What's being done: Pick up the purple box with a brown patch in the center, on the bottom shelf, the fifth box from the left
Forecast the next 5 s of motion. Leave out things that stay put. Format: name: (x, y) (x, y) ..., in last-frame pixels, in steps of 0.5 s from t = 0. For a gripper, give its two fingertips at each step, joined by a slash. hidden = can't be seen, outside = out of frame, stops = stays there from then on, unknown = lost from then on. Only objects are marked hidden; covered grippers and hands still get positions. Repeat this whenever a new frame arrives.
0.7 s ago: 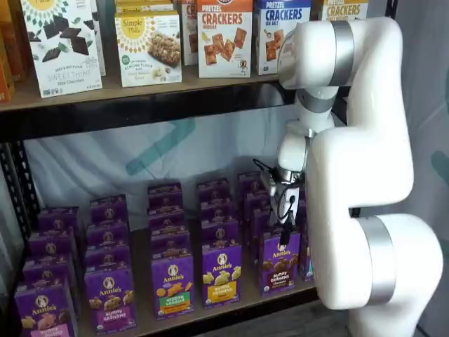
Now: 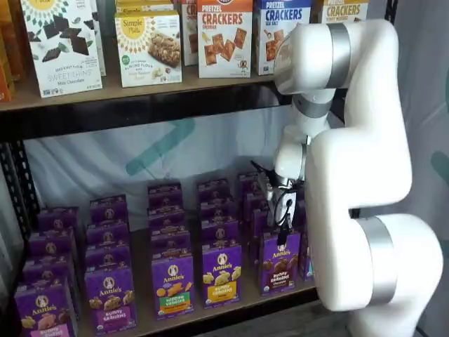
purple chocolate Bunny Grahams box: (279, 263) (279, 263) (279, 263) (279, 263) (279, 263) (279, 263) (279, 263) (280, 263) (281, 263) (284, 267) (288, 271)
robot gripper: (281, 245)/(272, 228) (282, 248)/(273, 231) (282, 251)/(273, 234) (282, 253)/(274, 237) (280, 255)/(273, 240) (279, 257)/(273, 243) (278, 258)/(274, 247) (279, 257)/(275, 247) (280, 256)/(276, 247) (283, 260)/(279, 250) (286, 263)/(282, 253)

